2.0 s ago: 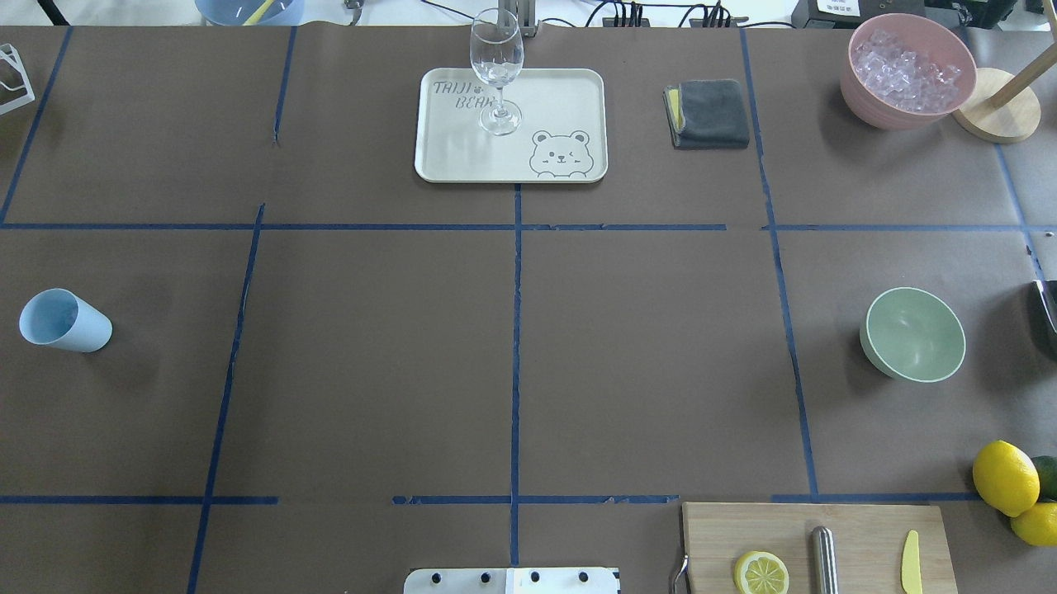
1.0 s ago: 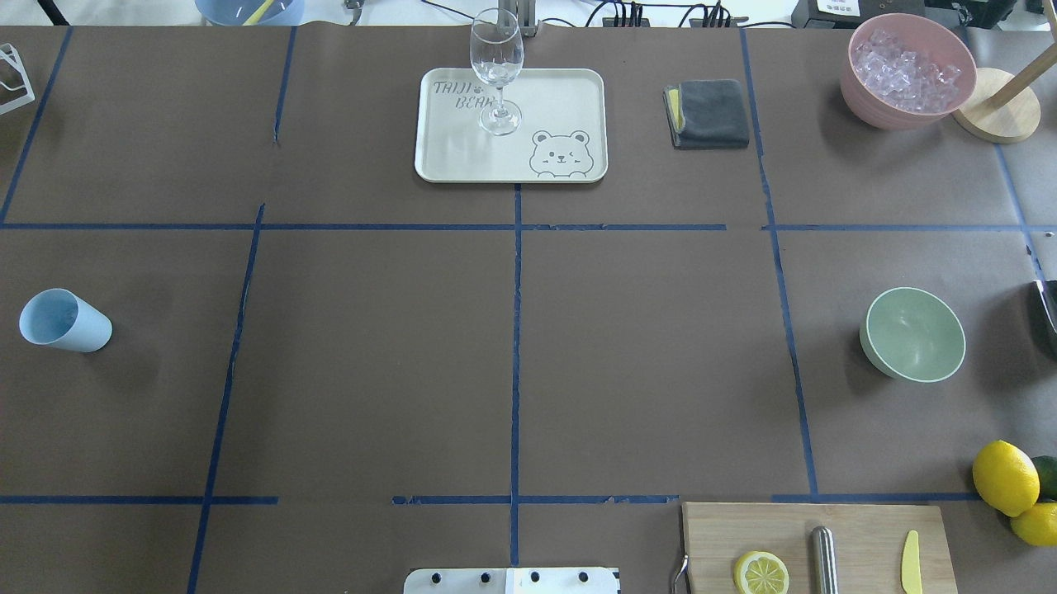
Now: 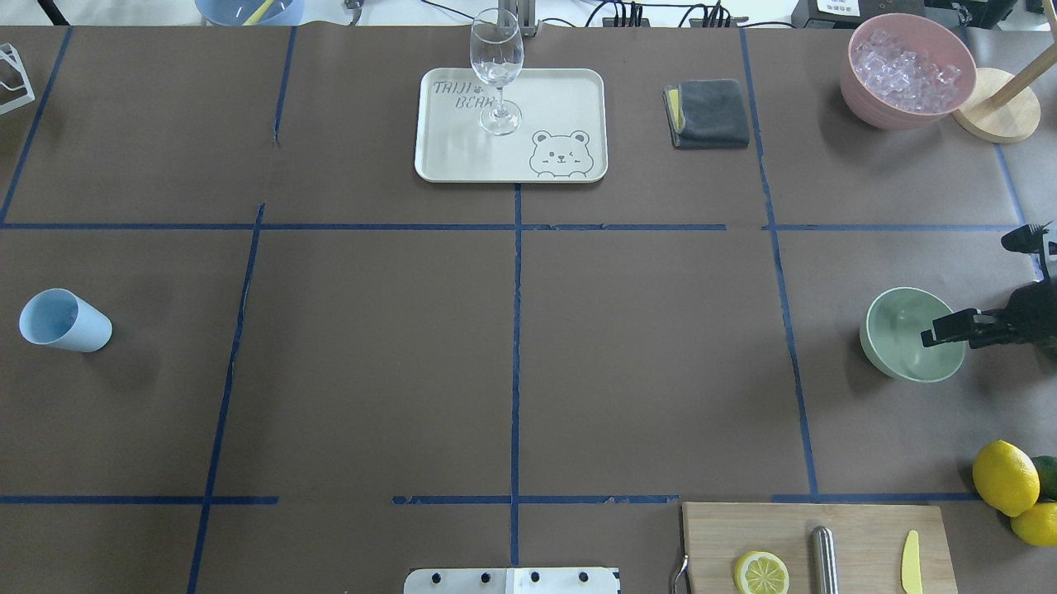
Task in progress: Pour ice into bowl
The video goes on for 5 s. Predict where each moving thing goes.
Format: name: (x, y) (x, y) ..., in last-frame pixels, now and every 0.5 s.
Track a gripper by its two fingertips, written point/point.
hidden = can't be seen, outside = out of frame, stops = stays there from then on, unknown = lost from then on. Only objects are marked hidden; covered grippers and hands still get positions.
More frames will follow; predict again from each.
green bowl: (912, 335) (909, 334) (848, 323) (697, 297) (531, 305) (458, 313) (435, 328) (429, 337) stops
robot's right gripper: (923, 338)/(970, 340) (931, 345)/(950, 346) (890, 314)/(892, 315) (733, 296)/(735, 297) (563, 334)/(566, 336) (497, 343)/(499, 344) (476, 358)/(479, 359) (465, 365)/(468, 367) (461, 311)/(499, 340) (589, 255)/(646, 294) (650, 255)/(709, 290)

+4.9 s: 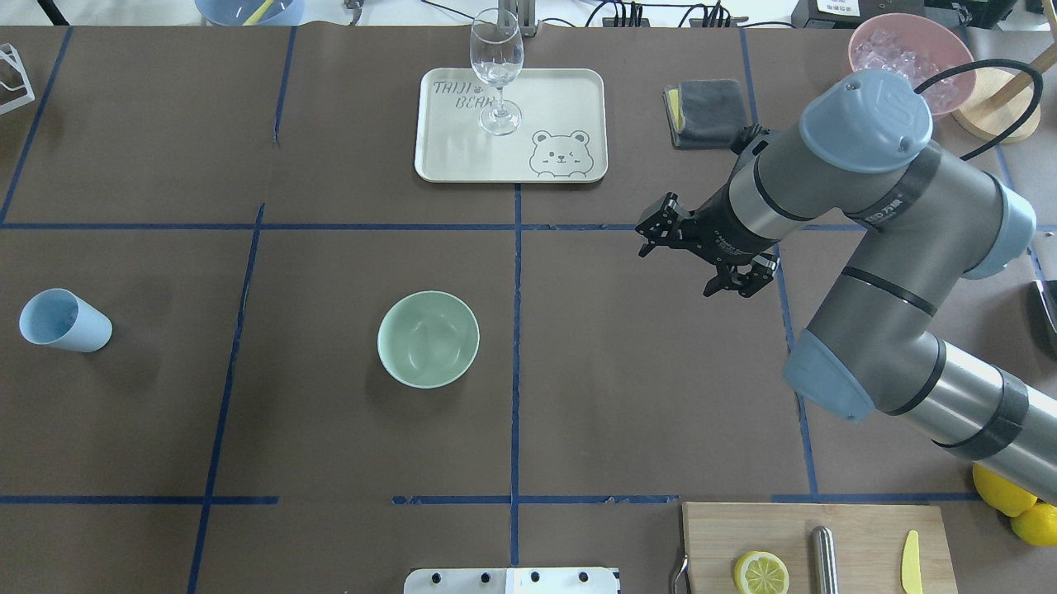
robot's left gripper: outside outside outside/(23, 302) (9, 353)/(78, 359) (37, 392)/(105, 388) (4, 362)/(76, 354) (7, 343)/(77, 334) (21, 336)/(89, 328) (30, 336)/(98, 329) (50, 339)/(116, 333) (48, 337)/(114, 330)

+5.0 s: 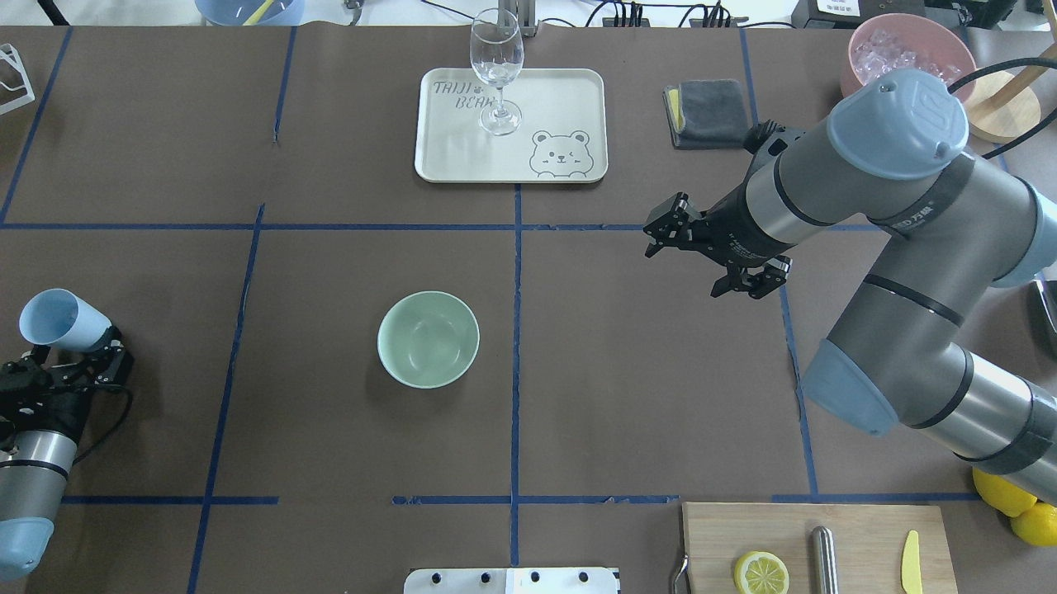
light blue cup: (64, 322) (57, 317) (56, 314) (62, 310) (101, 294) (159, 272) (218, 256) (285, 288) (339, 312) (367, 325) (373, 323)
robot's left gripper: (47, 336)/(113, 329) (36, 325)/(101, 315) (40, 318)/(104, 308) (45, 309)/(108, 298) (57, 296)/(106, 288) (102, 271)/(155, 269) (209, 242)/(265, 250) (269, 263)/(320, 285) (329, 286)/(367, 316) (360, 290)/(378, 321) (380, 289)/(381, 319)

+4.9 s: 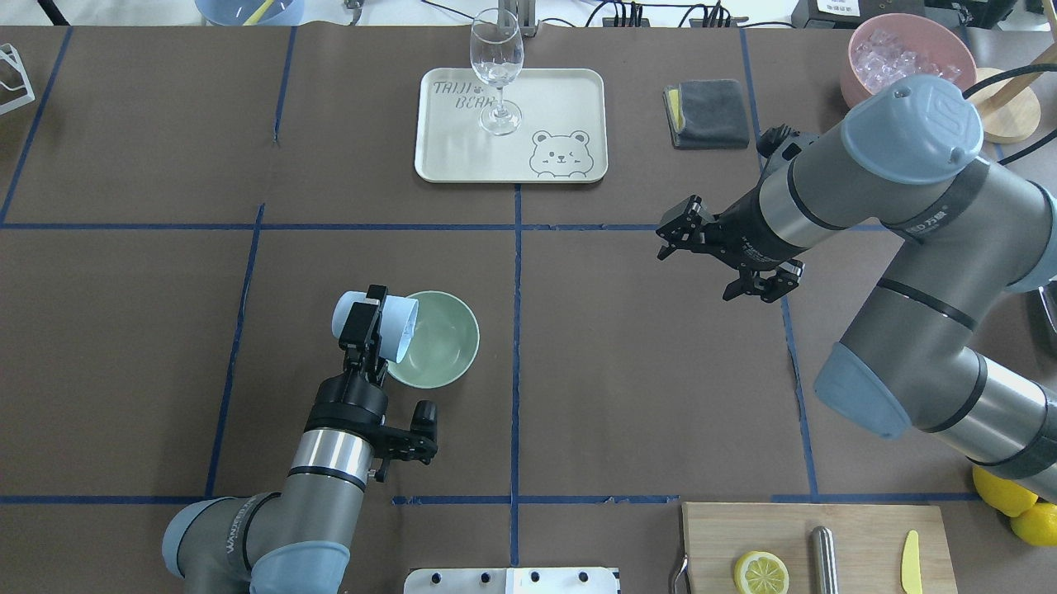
light blue cup: (375, 323) (368, 320) (368, 318) (370, 316) (359, 312) (265, 316) (165, 318) (96, 313) (64, 309) stops
robot's left gripper: (379, 290)/(383, 320) (377, 289)/(370, 317) (378, 289)/(367, 316) (370, 284)/(373, 314) (330, 286)/(373, 310) (240, 299)/(294, 312) (139, 317)/(192, 319) (87, 312)/(138, 307) (52, 306)/(99, 296) stops
robot's right gripper: (663, 256)/(723, 293) (664, 258)/(723, 294) (663, 259)/(722, 295) (662, 258)/(722, 295) (660, 257)/(719, 293) (659, 256)/(718, 292) (659, 252)/(718, 288) (657, 251)/(716, 287) (649, 255)/(709, 290) (637, 261)/(697, 295) (634, 263)/(694, 296)

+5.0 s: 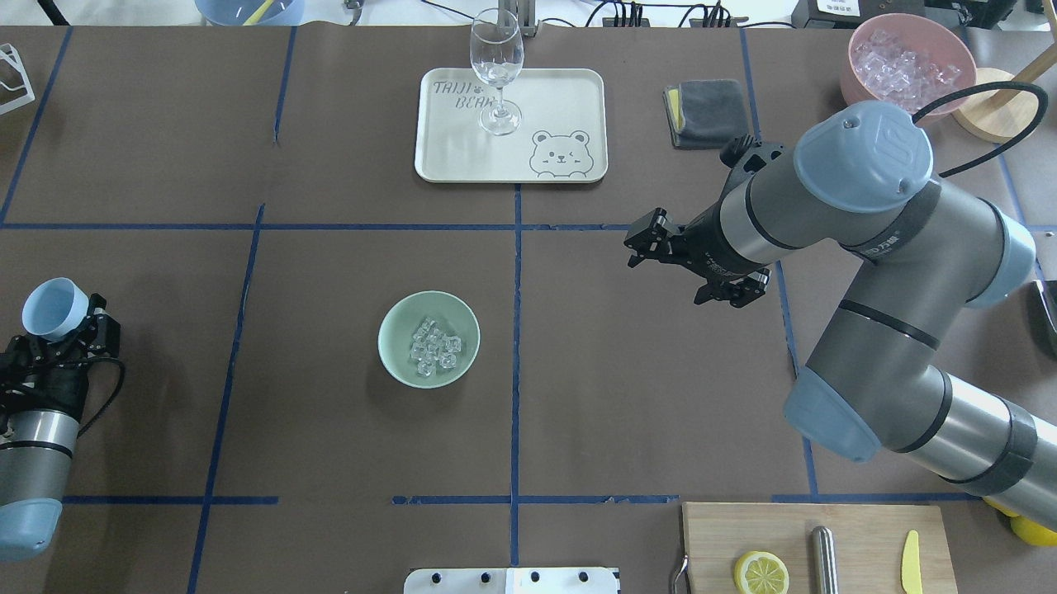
robot's left gripper: (53, 307)/(97, 298) (43, 312)/(104, 299) (37, 315)/(102, 303) (55, 334)/(120, 326) (50, 351)/(116, 346) (25, 370)/(91, 369) outside/(46, 387) outside outside outside outside
robot's right gripper: (634, 263)/(694, 297) (633, 263)/(693, 297) (632, 263)/(692, 297) (630, 262)/(690, 297) (628, 262)/(689, 297) (630, 261)/(691, 295) (629, 263)/(690, 297) (600, 290)/(662, 320) (531, 312)/(595, 338) (474, 323)/(537, 342) (445, 342)/(506, 352)

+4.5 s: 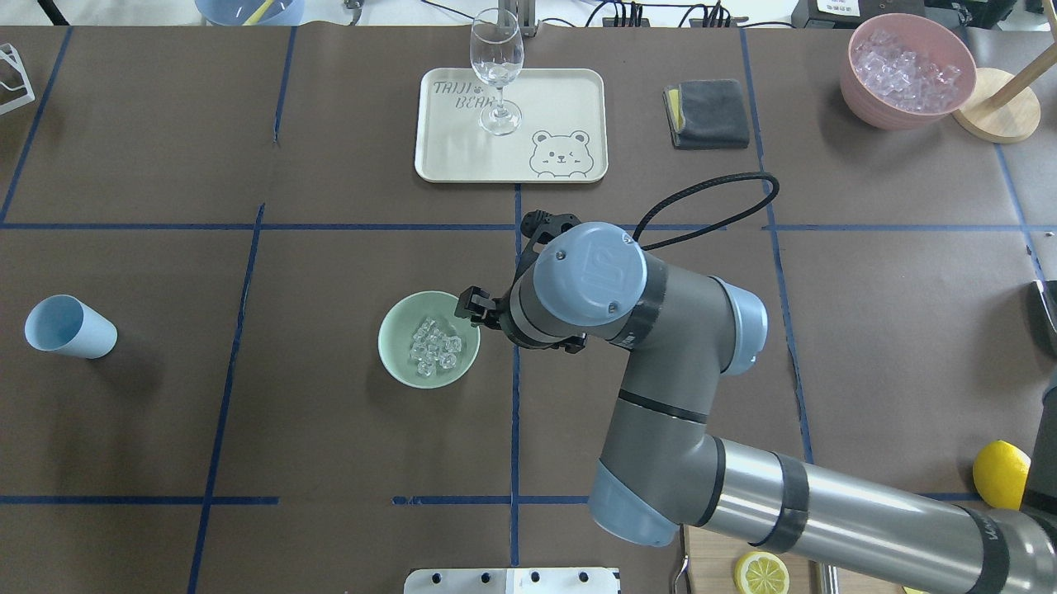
green bowl: (428, 340) (428, 340) (428, 340) (428, 340) (528, 306) (657, 278) (841, 279) (917, 298) (909, 326) (889, 346) (885, 352)
clear ice cubes: (434, 348) (434, 348) (434, 348) (434, 348) (523, 318) (642, 293) (820, 292) (897, 310) (889, 339) (868, 357) (866, 361)
robot's right gripper: (476, 322)/(539, 342) (445, 340)/(506, 352) (450, 351)/(501, 357) (467, 353)/(484, 354) (510, 313)/(514, 314) (702, 292)/(706, 293) (881, 292)/(884, 292) (956, 306)/(959, 307) (929, 335)/(932, 335) (912, 351)/(915, 351) (909, 352)/(914, 352)

